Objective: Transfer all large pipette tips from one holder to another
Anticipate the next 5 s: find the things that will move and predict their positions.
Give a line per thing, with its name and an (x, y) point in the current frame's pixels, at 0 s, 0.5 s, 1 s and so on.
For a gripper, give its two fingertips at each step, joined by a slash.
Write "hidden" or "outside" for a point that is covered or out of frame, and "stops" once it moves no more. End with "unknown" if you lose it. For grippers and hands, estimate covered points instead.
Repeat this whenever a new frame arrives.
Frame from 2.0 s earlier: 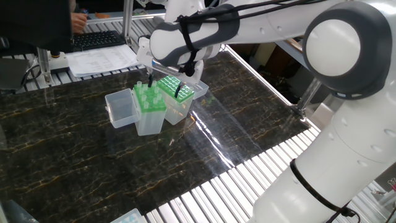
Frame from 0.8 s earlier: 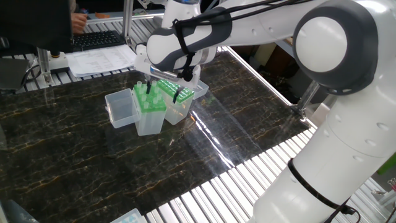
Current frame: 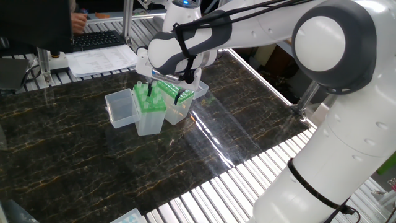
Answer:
large clear pipette tip: (157, 110) (157, 110) (157, 110) (159, 109) (160, 109) (159, 109) (158, 107) (158, 104) (160, 101) (164, 96) (168, 89)
gripper: (173, 104)/(150, 96) (174, 104)/(150, 97) (174, 104)/(150, 97) (174, 104)/(150, 97) (174, 104)/(150, 97) (163, 100)/(161, 100) (160, 98)/(159, 97) (162, 94)/(160, 94) (165, 89)/(163, 89) (170, 83)/(168, 83) (174, 78)/(172, 77)

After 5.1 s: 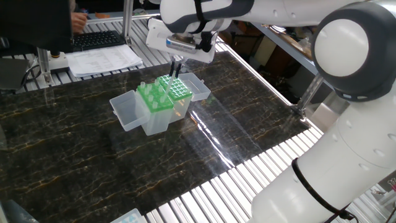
large clear pipette tip: (169, 88) (170, 87) (169, 87) (168, 86) (169, 85) (171, 82) (175, 75) (178, 69) (181, 66) (184, 63) (186, 62)
gripper: (174, 77)/(172, 76) (175, 76)/(173, 75) (174, 76)/(172, 75) (174, 75)/(172, 75) (174, 76)/(172, 75) (177, 71)/(175, 71) (181, 66)/(179, 65) (184, 59)/(182, 58) (187, 55)/(185, 55) (190, 53)/(188, 52) (192, 51)/(190, 51)

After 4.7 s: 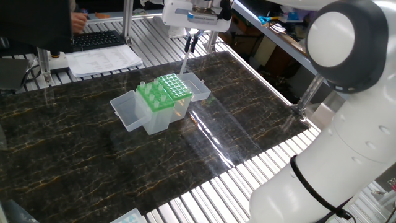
large clear pipette tip: (185, 63) (187, 62) (187, 61) (188, 63) (189, 64) (189, 66) (189, 68) (188, 71) (186, 76) (185, 79) (185, 80)
gripper: (190, 52)/(188, 52) (192, 51)/(190, 51) (193, 51)/(191, 51) (193, 52)/(191, 52) (195, 53)/(193, 53) (195, 55)/(193, 55) (194, 56)/(192, 56) (194, 59)/(192, 59) (192, 63)/(190, 63) (190, 67)/(189, 67) (190, 69)/(188, 69)

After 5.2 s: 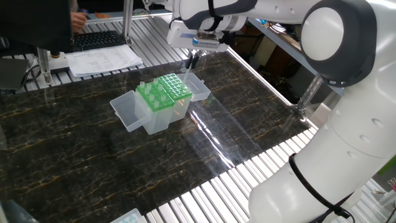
large clear pipette tip: (185, 80) (181, 95) stops
gripper: (190, 69)/(188, 69) (190, 69)/(188, 69) (190, 69)/(188, 69) (198, 70)/(176, 69) (191, 69)/(169, 70) (186, 70)/(165, 72) (181, 71)/(161, 75) (179, 74)/(157, 78) (177, 76)/(156, 80) (175, 80)/(154, 84) (174, 81)/(153, 86)

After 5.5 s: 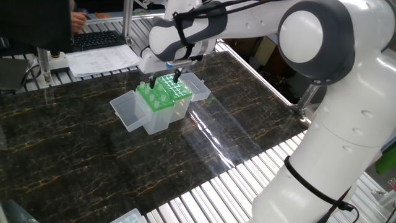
clear tip box with green rack and hinged lid: (180, 95) (180, 95) (180, 95) (182, 95) (182, 95) (186, 94) stops
large clear pipette tip: (180, 98) (180, 98) (180, 98) (182, 97) (182, 97) (190, 95) (194, 94) stops
gripper: (173, 83)/(153, 87) (173, 83)/(153, 87) (173, 83)/(153, 87) (173, 83)/(153, 87) (163, 86)/(162, 86) (163, 84)/(162, 84) (163, 83)/(162, 83) (162, 83)/(162, 83) (162, 83)/(162, 83) (162, 83)/(162, 83) (169, 82)/(155, 84)

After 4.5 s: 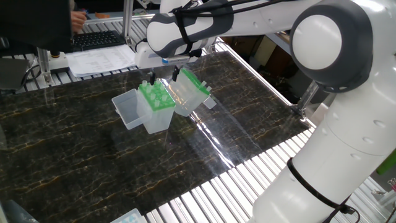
gripper: (162, 83)/(162, 83) (164, 83)/(161, 83) (179, 74)/(157, 78) (187, 68)/(167, 72) (191, 67)/(172, 71) (193, 67)/(176, 72) (191, 71)/(174, 75) (190, 73)/(174, 77) (189, 75)/(173, 79) (186, 76)/(169, 78) (182, 79)/(165, 80)

